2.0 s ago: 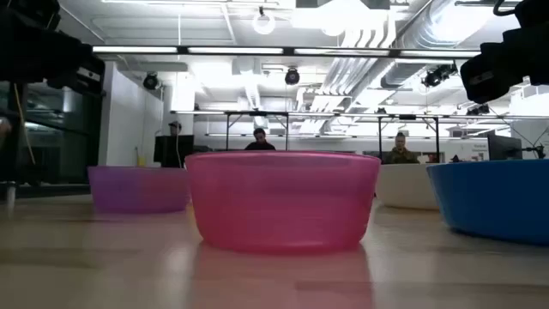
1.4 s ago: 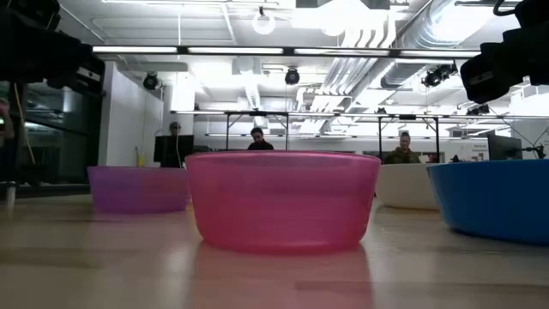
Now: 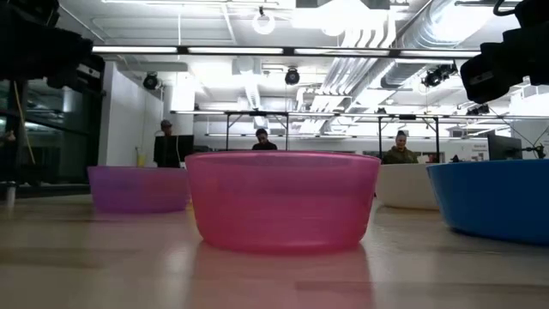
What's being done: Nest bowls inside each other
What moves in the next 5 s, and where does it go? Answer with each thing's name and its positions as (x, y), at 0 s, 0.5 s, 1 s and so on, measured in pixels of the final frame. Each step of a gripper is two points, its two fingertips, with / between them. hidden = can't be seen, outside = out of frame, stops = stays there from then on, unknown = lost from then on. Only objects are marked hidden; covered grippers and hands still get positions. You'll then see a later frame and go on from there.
robot's left gripper: (91, 45)/(81, 39) (107, 62)/(99, 58) (120, 80)/(115, 78) (152, 48)/(147, 46) (189, 71)/(187, 68) (200, 90)/(199, 87) (199, 98)/(198, 95) (175, 125)/(173, 123) (166, 146)/(166, 144) (184, 161)/(183, 160) (191, 160)/(189, 160)
robot's right gripper: (502, 43)/(484, 52) (502, 43)/(484, 52) (502, 43)/(484, 52) (502, 42)/(484, 52) (511, 32)/(491, 43) outside (454, 12)/(445, 22) (408, 21)/(405, 25) (387, 17)/(384, 22) (387, 16)/(384, 22) (389, 13)/(385, 20)

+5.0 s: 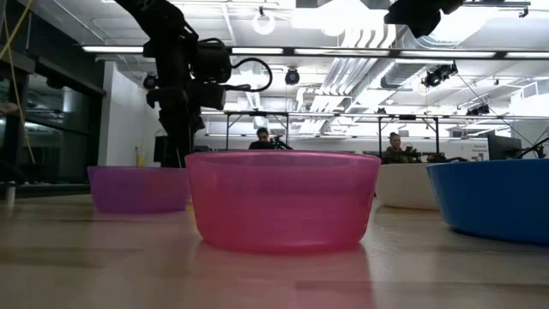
robot's left gripper: (191, 160)/(189, 160) (183, 174)/(182, 174) (186, 171)/(184, 170) (190, 169)/(188, 169) (187, 170)/(186, 170) (181, 176)/(180, 175) (183, 177)/(182, 176) (194, 167)/(193, 166) (189, 170)/(187, 170) (183, 176)/(181, 176) (177, 183)/(175, 182)

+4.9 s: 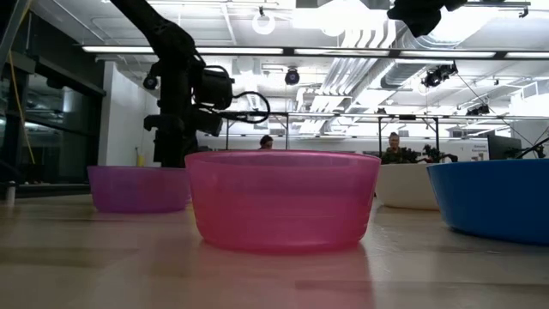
yellow bowl: (201, 187) (201, 187) (202, 170) (204, 152) (222, 134) (256, 132) (272, 112) (275, 104) (283, 99) (295, 88) (295, 86)
robot's left gripper: (178, 182)/(177, 182) (177, 183)/(176, 182) (177, 180)/(177, 180) (206, 151)/(206, 151) (233, 134)/(233, 134) (260, 135)/(260, 135) (275, 116)/(275, 116) (268, 107)/(268, 107) (285, 111)/(285, 111) (282, 100)/(282, 100) (274, 102)/(274, 102)
robot's right gripper: (395, 6)/(389, 15) (395, 6)/(389, 15) (395, 6)/(389, 15) (395, 6)/(389, 14) (378, 27)/(372, 35) (374, 26)/(367, 34) (365, 17)/(358, 26) (359, 37)/(351, 44) (353, 53)/(346, 57) (358, 57)/(350, 59) (359, 64)/(351, 62)

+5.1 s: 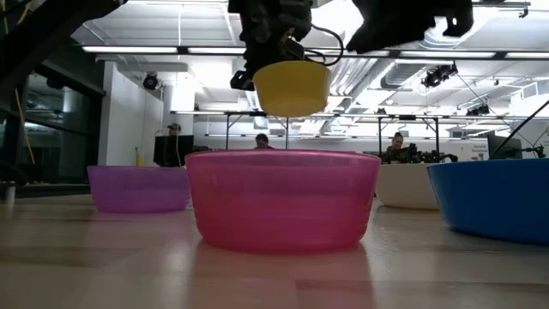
yellow bowl: (293, 88) (289, 91) (288, 92) (288, 94) (292, 95) (290, 94) (285, 84) (283, 64) (280, 51) (273, 56) (262, 80)
robot's left gripper: (273, 103)/(273, 103) (270, 104)/(270, 104) (268, 104)/(268, 104) (267, 105)/(267, 105) (271, 106)/(271, 106) (267, 105)/(267, 105) (269, 99)/(269, 99) (271, 89)/(271, 89) (275, 79)/(275, 79) (275, 77)/(275, 77) (261, 93)/(261, 93)
robot's right gripper: (357, 50)/(350, 48) (355, 61)/(345, 59) (340, 53)/(332, 52) (335, 57)/(326, 56) (328, 44)/(319, 44) (330, 42)/(320, 42) (352, 28)/(340, 29) (358, 25)/(344, 27) (358, 15)/(344, 18) (362, 23)/(348, 26) (359, 25)/(346, 28)

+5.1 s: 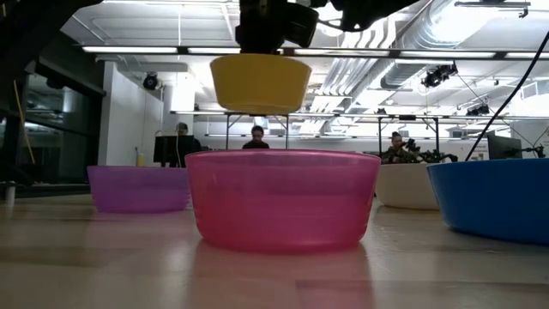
yellow bowl: (261, 83) (265, 88) (269, 93) (257, 94) (257, 104) (279, 102) (305, 97) (322, 95) (325, 96) stops
robot's left gripper: (260, 94)/(260, 94) (260, 95)/(260, 95) (278, 95)/(278, 95) (259, 98)/(259, 98) (252, 107)/(252, 107) (264, 109)/(264, 109) (269, 110)/(269, 110) (293, 105)/(293, 105) stops
robot's right gripper: (359, 26)/(346, 28) (342, 66)/(330, 65) (347, 67)/(334, 67) (371, 59)/(355, 60) (376, 42)/(359, 43) (347, 22)/(333, 25) (341, 34)/(329, 34) (331, 45)/(325, 45) (341, 76)/(335, 71) (327, 49)/(324, 42) (338, 61)/(335, 57)

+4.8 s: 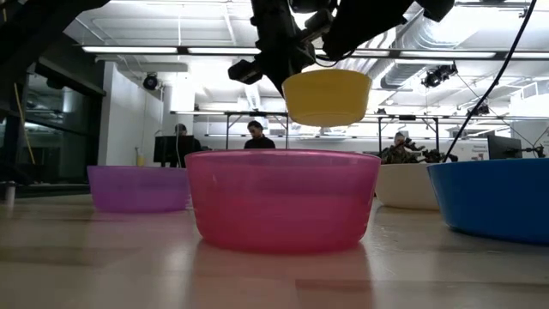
yellow bowl: (327, 97) (323, 100) (320, 103) (317, 106) (310, 111) (317, 109) (306, 112) (310, 109) (308, 108) (313, 100) (314, 100)
robot's left gripper: (292, 106)/(292, 106) (290, 106)/(290, 106) (287, 107)/(287, 107) (285, 109)/(285, 109) (278, 110)/(278, 110) (287, 107)/(287, 107) (277, 110)/(277, 110) (279, 108)/(279, 108) (277, 107)/(277, 107) (280, 104)/(280, 104) (281, 104)/(281, 104)
robot's right gripper: (333, 57)/(330, 52) (340, 64)/(336, 61) (340, 66)/(336, 63) (342, 81)/(339, 77) (338, 94)/(335, 89) (330, 121)/(324, 116) (324, 80)/(318, 73) (321, 80)/(318, 73) (327, 83)/(323, 77) (334, 83)/(329, 77) (334, 83)/(333, 80)

